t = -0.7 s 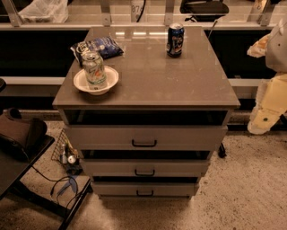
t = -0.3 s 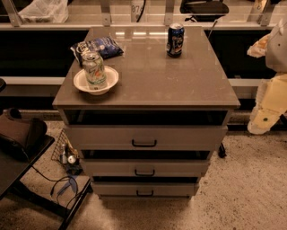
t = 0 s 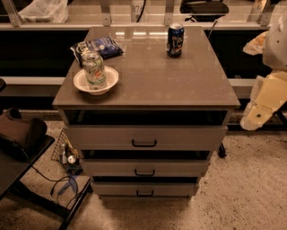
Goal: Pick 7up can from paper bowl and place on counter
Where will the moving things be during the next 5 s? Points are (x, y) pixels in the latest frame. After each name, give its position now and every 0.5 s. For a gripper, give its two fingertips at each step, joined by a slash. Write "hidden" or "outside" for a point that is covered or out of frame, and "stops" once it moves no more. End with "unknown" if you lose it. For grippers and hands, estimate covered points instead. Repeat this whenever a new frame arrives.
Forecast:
7up can: (95, 71) (95, 71) (95, 71) (95, 71) (95, 71) (95, 71) (95, 71) (95, 71) (95, 71) (94, 68) (93, 62)
wheeled office chair: hidden hidden hidden hidden hidden hidden hidden hidden hidden (278, 204) (277, 182)
robot gripper: (246, 126)/(245, 49) (204, 115)/(212, 49) (176, 106)/(190, 45) (154, 97)/(172, 38) (132, 88)/(155, 32) (112, 78)/(137, 31) (92, 68)/(119, 29) (83, 71)/(105, 38) (78, 71)/(92, 51) (78, 66)/(91, 50) (78, 58)/(93, 42)

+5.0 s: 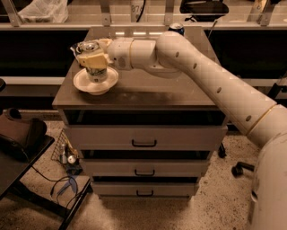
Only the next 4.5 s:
7up can: (93, 62) (105, 48) (117, 48) (130, 54) (142, 61) (145, 67) stops
wheeled office chair: (277, 182) (273, 168) (272, 164) stops
robot gripper: (78, 58)/(93, 42) (89, 42)/(104, 28) (101, 41)/(117, 28) (115, 48)/(130, 34) (128, 55)/(143, 41) (131, 61)/(147, 48) (132, 63)/(147, 51) (130, 65)/(149, 49) (124, 70)/(155, 43) (127, 68)/(166, 33)

